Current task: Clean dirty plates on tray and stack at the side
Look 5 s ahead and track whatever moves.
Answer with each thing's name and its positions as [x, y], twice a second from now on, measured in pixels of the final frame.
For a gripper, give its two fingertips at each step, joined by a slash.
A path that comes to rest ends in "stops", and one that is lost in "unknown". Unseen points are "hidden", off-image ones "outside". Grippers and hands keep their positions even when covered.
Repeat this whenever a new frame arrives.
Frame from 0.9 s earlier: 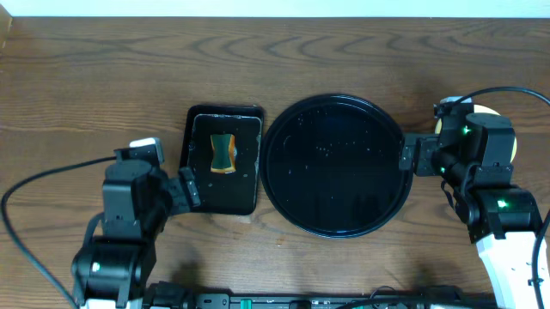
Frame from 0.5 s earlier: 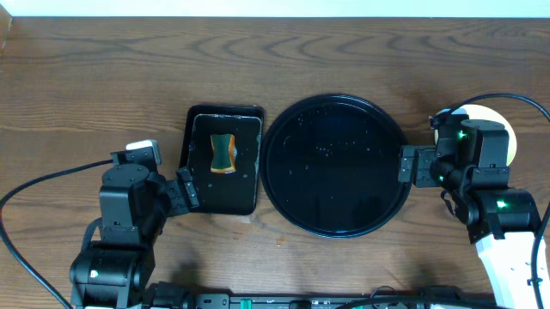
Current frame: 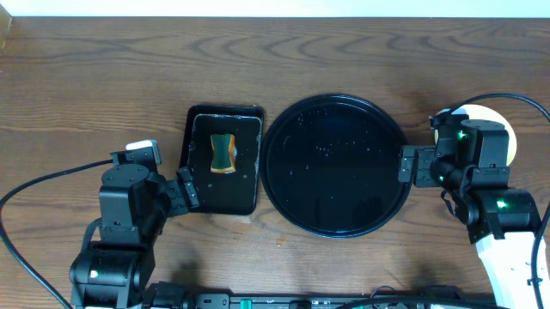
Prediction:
robot's left gripper: [145, 177]/[187, 169] [145, 177]/[187, 169] [145, 177]/[187, 169] [145, 177]/[187, 169] [145, 177]/[187, 169] [145, 177]/[187, 169] [145, 177]/[187, 169] [145, 177]/[187, 169] [143, 178]/[185, 169] [137, 180]/[175, 169] [130, 178]/[170, 169]
robot's right gripper: [399, 150]/[445, 149] [406, 128]/[456, 126] [402, 151]/[451, 147] [412, 162]/[463, 161] [403, 176]/[451, 175] stops

